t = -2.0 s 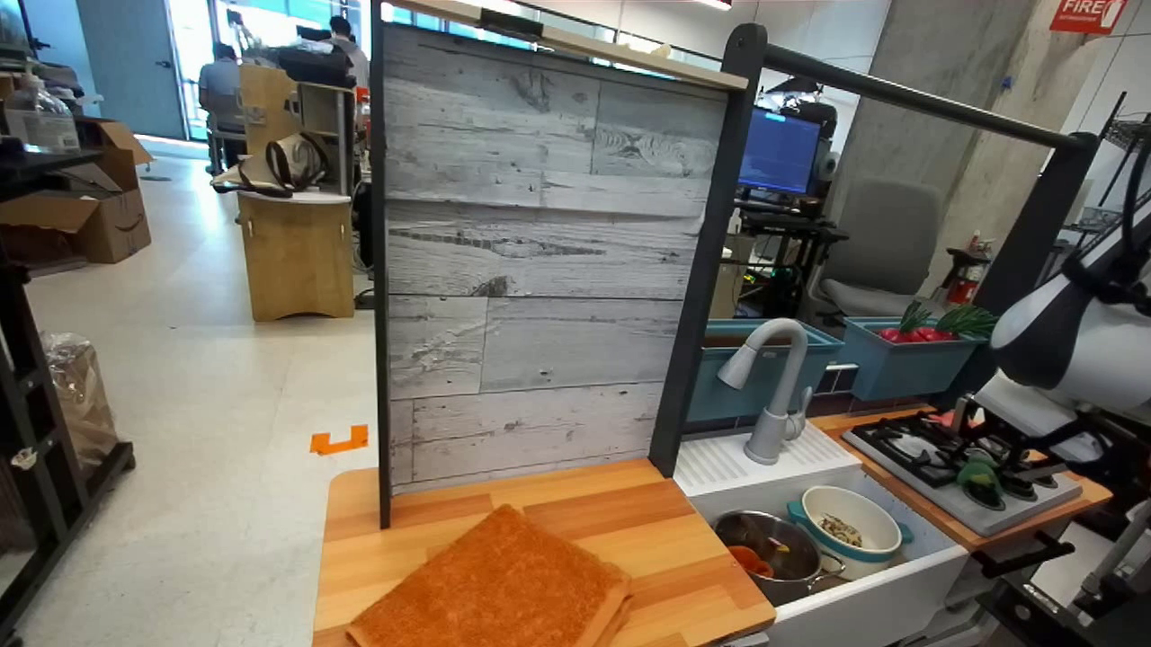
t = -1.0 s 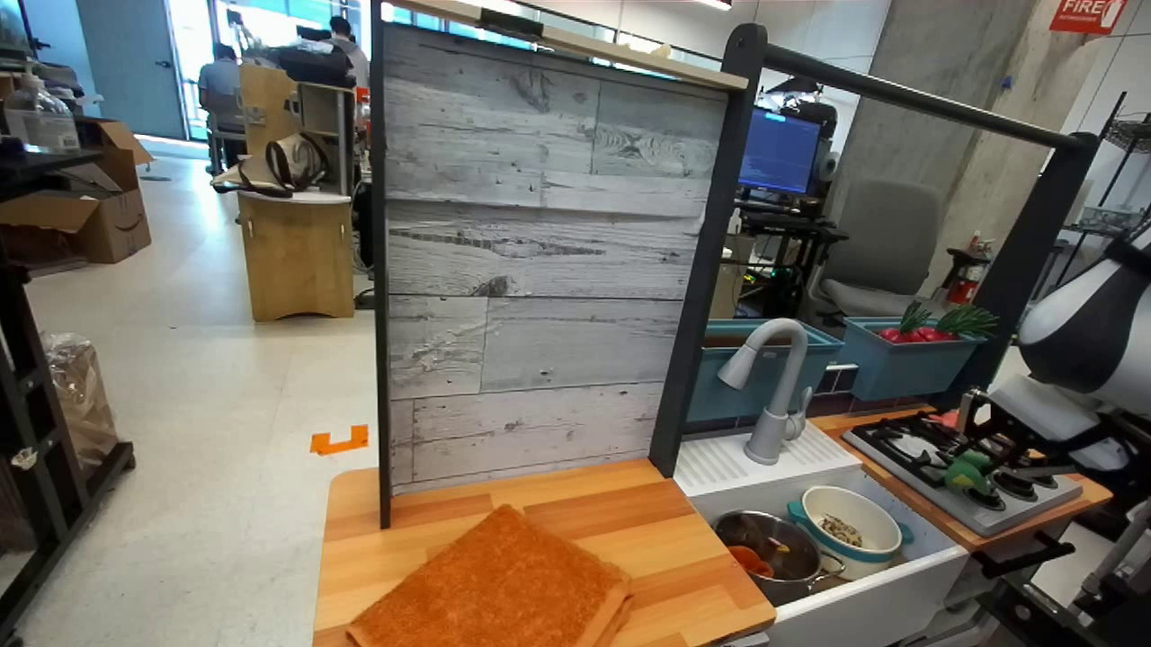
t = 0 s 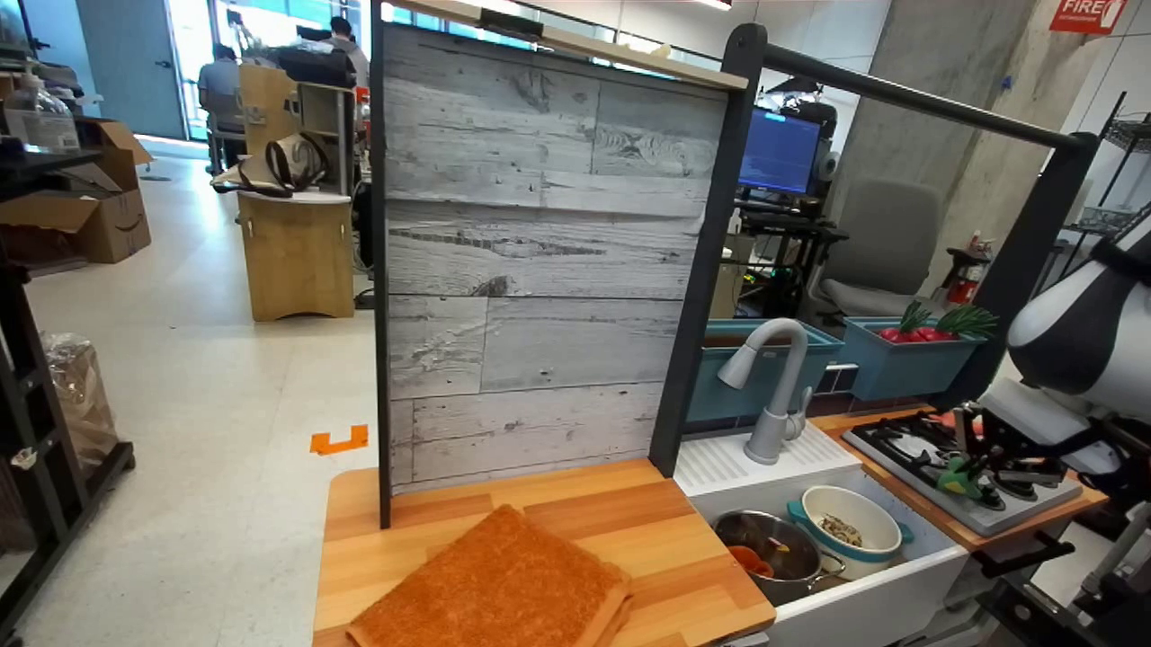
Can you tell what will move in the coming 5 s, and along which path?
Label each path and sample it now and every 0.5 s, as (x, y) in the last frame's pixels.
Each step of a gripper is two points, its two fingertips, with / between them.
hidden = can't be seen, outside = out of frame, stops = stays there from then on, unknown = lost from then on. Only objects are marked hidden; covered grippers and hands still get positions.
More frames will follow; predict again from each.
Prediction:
green and yellow plush toy: (960, 476) (887, 432) (854, 466) (824, 514) stops
gripper: (965, 477)/(962, 475) (893, 423)/(890, 421) (876, 444)/(865, 433) (909, 452)/(865, 413) (979, 410)/(930, 363) (1016, 416)/(978, 370) (978, 424)/(956, 385) (971, 438)/(954, 406) (968, 436)/(953, 408) (967, 436)/(952, 407) (963, 433)/(955, 422)

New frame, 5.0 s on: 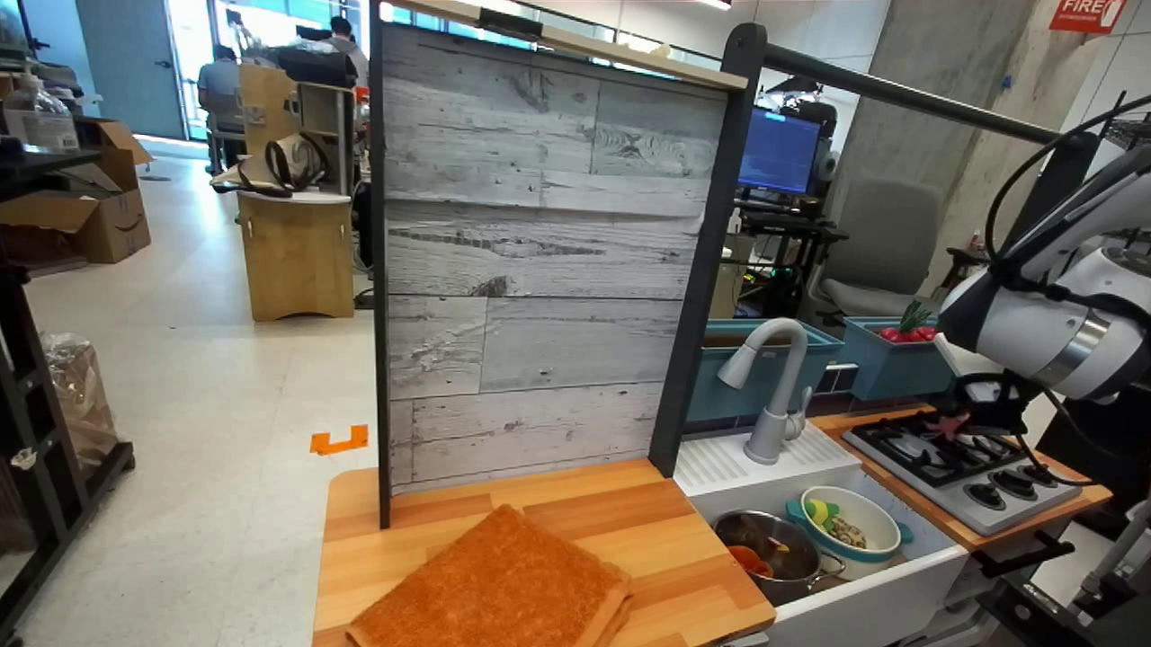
pink plush toy: (951, 424) (907, 440) (863, 456) (847, 501) (844, 525) stops
gripper: (963, 433)/(955, 422) (958, 426)/(952, 419) (873, 438)/(866, 430) (851, 509)/(841, 501) (875, 540)/(848, 517) (896, 534)/(840, 492) (954, 547)/(851, 497) (1118, 583)/(982, 553) outside/(1037, 565) (1105, 535)/(985, 534) (1069, 466)/(958, 476)

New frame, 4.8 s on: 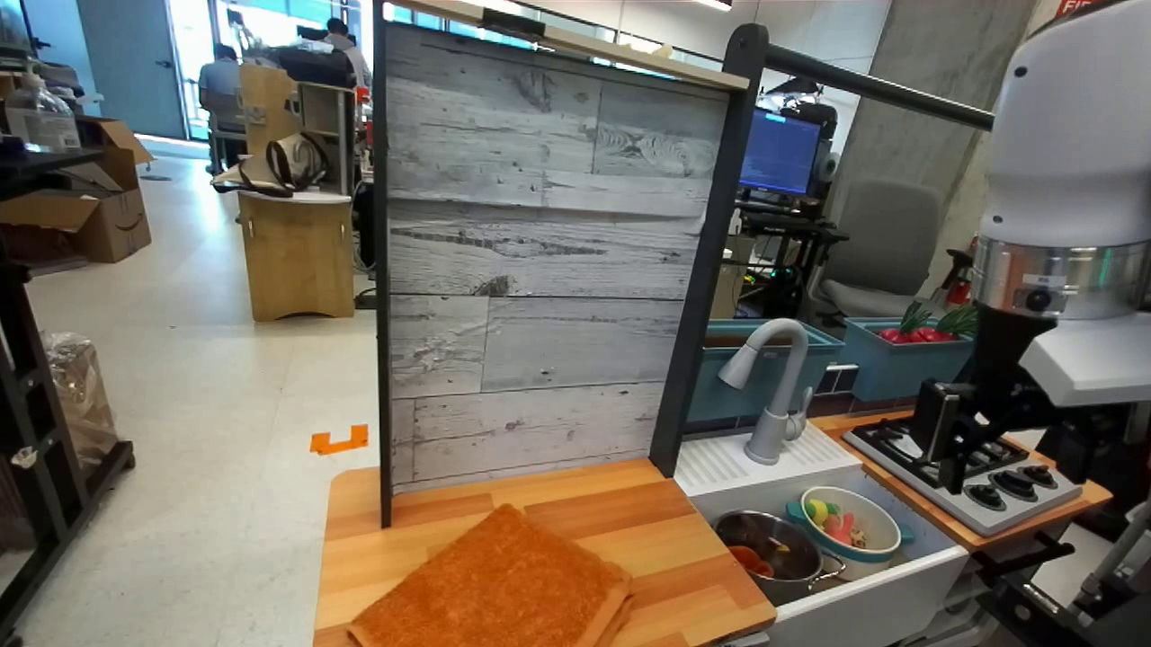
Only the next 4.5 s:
gripper: (1065, 475)/(954, 486) (1078, 469)/(985, 496) (1064, 460)/(999, 492) (980, 437)/(918, 459) (775, 464)/(692, 478) (733, 442)/(651, 443) (585, 474)/(503, 461) (559, 530)/(474, 516) (553, 548)/(465, 548) (586, 577)/(499, 587)

